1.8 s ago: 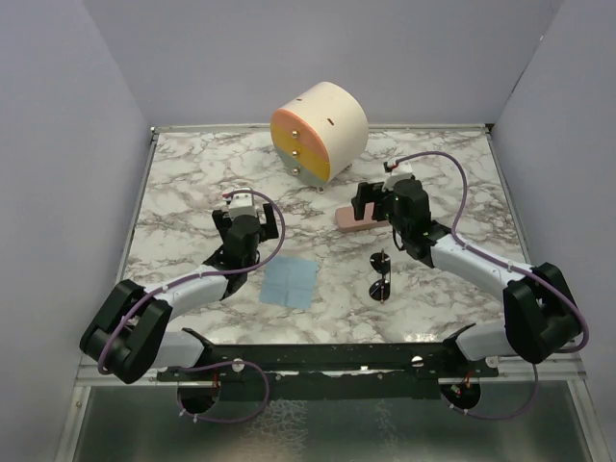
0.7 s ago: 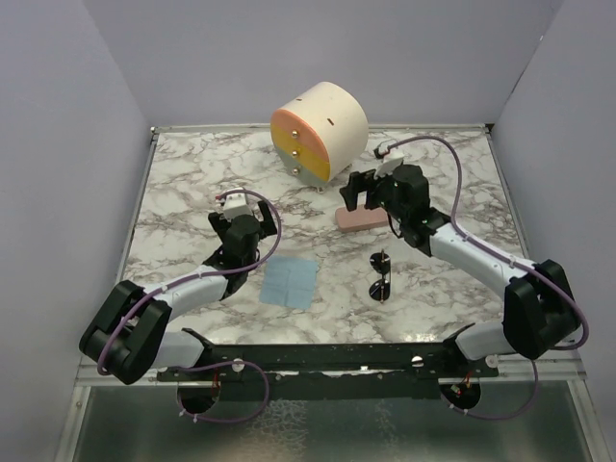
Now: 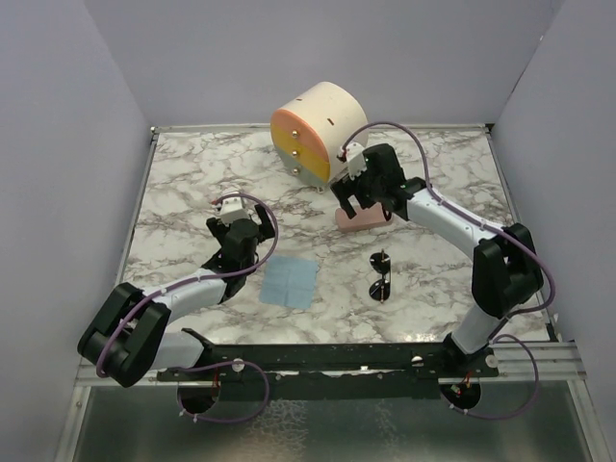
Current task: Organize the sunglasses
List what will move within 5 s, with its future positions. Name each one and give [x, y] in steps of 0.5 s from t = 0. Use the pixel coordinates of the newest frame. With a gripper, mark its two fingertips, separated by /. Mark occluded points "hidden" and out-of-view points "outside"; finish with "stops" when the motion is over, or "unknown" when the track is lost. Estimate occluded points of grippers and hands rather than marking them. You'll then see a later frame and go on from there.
robot's right gripper: [341, 207]/[366, 186] [342, 224]/[362, 201] [342, 227]/[361, 205] [339, 223]/[358, 201] [342, 220]/[363, 199] [365, 189]/[375, 183] [366, 192]/[371, 190] [370, 193]/[372, 192] [375, 201]/[376, 200] stops

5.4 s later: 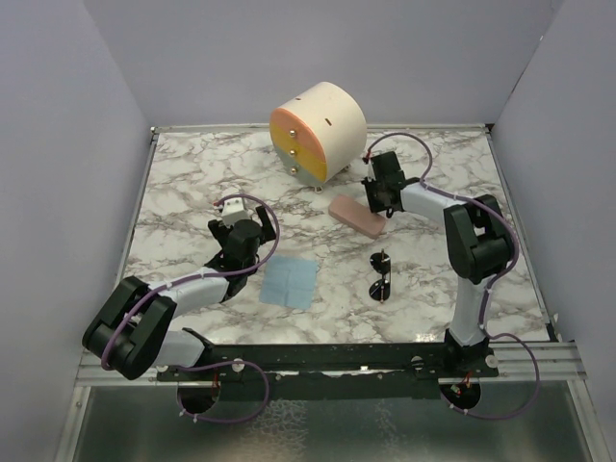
pink glasses case: [357, 216] [350, 219] [344, 220] [340, 221] [339, 221] [339, 221] [339, 221] [339, 221] [340, 223] [341, 229] [341, 233]
robot's right gripper: [371, 207]/[372, 207] [370, 222]/[371, 222] [355, 226]/[370, 222] [348, 211]/[372, 205] [327, 225]/[355, 220] [328, 222]/[358, 220] [327, 224]/[358, 224] [328, 225]/[355, 225] [330, 226]/[353, 225] [331, 236]/[353, 230] [332, 241]/[354, 233]

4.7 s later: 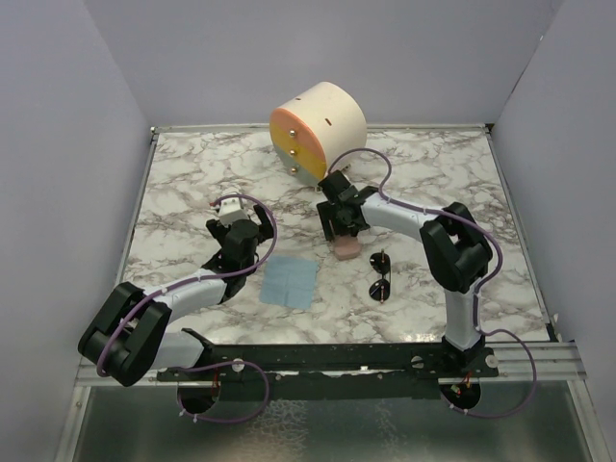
pink glasses case: [342, 232] [341, 234] [339, 235] [338, 235] [338, 236] [338, 236] [338, 237] [335, 235] [326, 235] stops
robot's left gripper: [233, 225]/[264, 215] [233, 225]/[264, 215] [233, 225]/[264, 215] [233, 225]/[264, 215] [233, 225]/[264, 215] [233, 225]/[264, 215] [233, 225]/[264, 215] [235, 228]/[265, 219] [244, 225]/[274, 217] [259, 218]/[286, 219] [277, 217]/[300, 231]
robot's right gripper: [331, 238]/[353, 232] [332, 241]/[353, 232] [331, 242]/[352, 232] [330, 245]/[352, 233] [331, 245]/[350, 235] [331, 246]/[350, 234] [330, 246]/[349, 235] [326, 247]/[345, 235] [319, 247]/[334, 233] [314, 249]/[322, 229] [320, 250]/[322, 232]

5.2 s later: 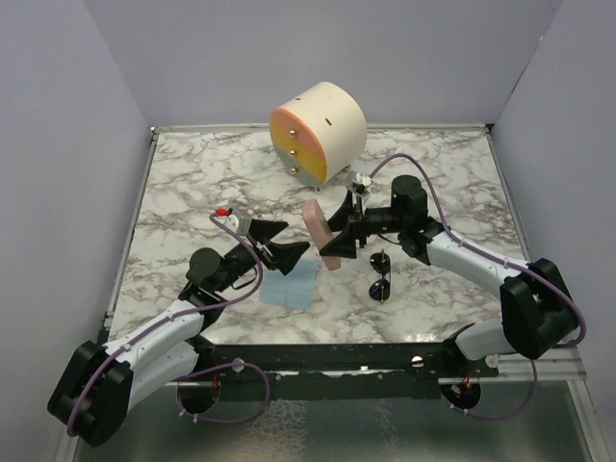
robot's left gripper: [289, 223]/[309, 242] [301, 226]/[313, 251] [307, 222]/[311, 244] [308, 225]/[313, 246] [311, 222]/[315, 243] [316, 217]/[320, 237] [316, 217]/[320, 236] [316, 220]/[319, 236] [317, 219]/[320, 236] [317, 219]/[319, 238] [319, 220]/[319, 241]

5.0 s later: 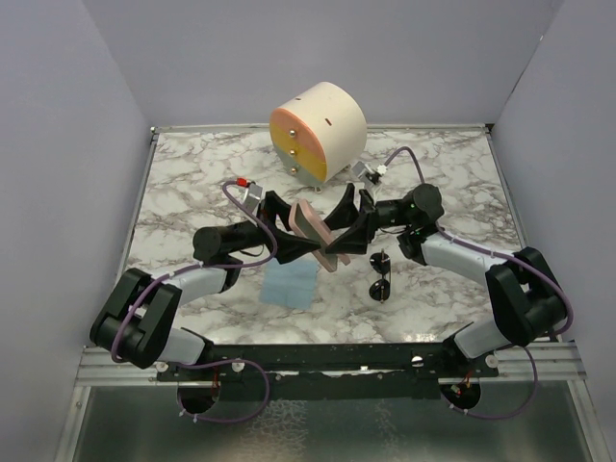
robot's left gripper: [319, 220]/[319, 241] [320, 223]/[319, 245] [315, 237]/[315, 238] [309, 226]/[309, 228] [279, 192]/[281, 192] [242, 191]/[246, 191] stops
robot's right gripper: [327, 249]/[318, 232] [332, 249]/[323, 232] [346, 259]/[334, 234] [338, 255]/[329, 232] [327, 239]/[327, 220] [313, 231]/[318, 221] [325, 223]/[331, 220] [323, 224]/[328, 221] [325, 219]/[332, 214] [332, 211]/[346, 206] [357, 211]/[367, 208]

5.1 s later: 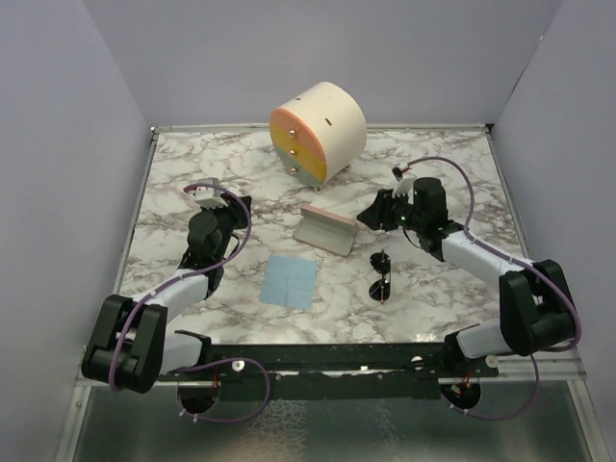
robot's left gripper: [245, 196]/[249, 196] [247, 199]/[251, 198] [248, 199]/[252, 199] [248, 199]/[252, 199] [248, 200]/[252, 199] [251, 201]/[256, 200] [262, 220]/[266, 219] [266, 247]/[271, 247] [271, 255]/[275, 255] stops
robot's right gripper: [358, 217]/[366, 215] [353, 232]/[356, 232] [353, 234]/[356, 234] [349, 224]/[351, 224] [349, 223]/[351, 223] [344, 229]/[347, 228] [339, 246]/[343, 243] [331, 261]/[335, 258] [330, 265]/[334, 263] [328, 268]/[332, 265] [327, 270]/[331, 268]

